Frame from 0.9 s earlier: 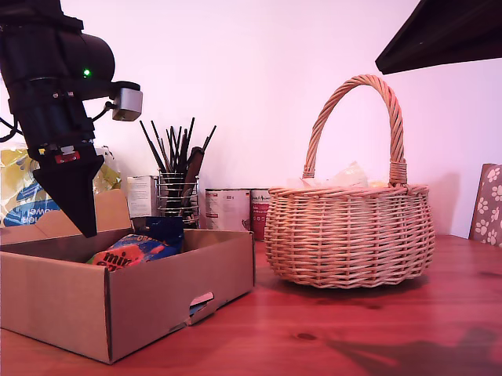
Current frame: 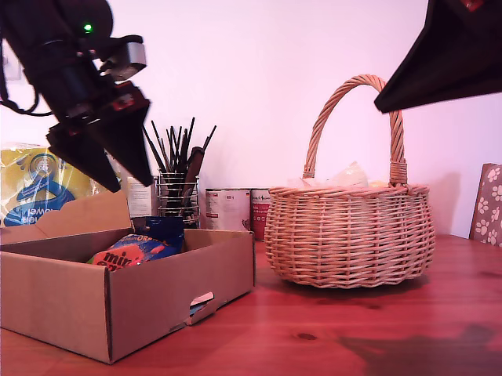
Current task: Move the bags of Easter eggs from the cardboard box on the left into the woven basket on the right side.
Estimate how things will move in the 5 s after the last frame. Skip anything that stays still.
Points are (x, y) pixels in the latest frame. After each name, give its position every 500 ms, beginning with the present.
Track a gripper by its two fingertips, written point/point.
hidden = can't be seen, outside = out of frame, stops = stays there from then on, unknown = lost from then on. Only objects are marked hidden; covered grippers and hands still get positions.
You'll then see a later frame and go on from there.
blue and orange bag of mini eggs: (140, 252) (140, 252) (140, 252) (137, 265) (133, 238) (129, 211) (179, 110) (264, 60) (328, 126) (340, 155) (339, 172)
left gripper: (115, 192)/(148, 186) (143, 183)/(191, 181) (129, 236)/(179, 241) (128, 278)/(162, 280) (128, 248)/(156, 252) (128, 217)/(151, 224) (182, 109)/(198, 113) (267, 56)/(280, 56) (333, 126)/(344, 128) (346, 161)/(361, 165) (331, 165)/(347, 168)
right gripper: (374, 103)/(382, 113) (373, 110)/(381, 121) (373, 110)/(381, 121) (373, 110)/(381, 121) (375, 112)/(383, 123) (378, 114)/(386, 125) (395, 108)/(403, 118) (478, 25)/(486, 38) outside outside outside

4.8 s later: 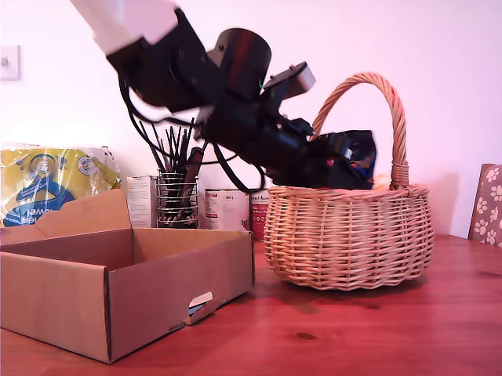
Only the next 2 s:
blue and orange bag of mini eggs: (347, 172) (327, 172) (310, 172) stops
left gripper: (355, 183)/(372, 186) (295, 139)/(309, 142) (220, 88)/(230, 89) outside outside

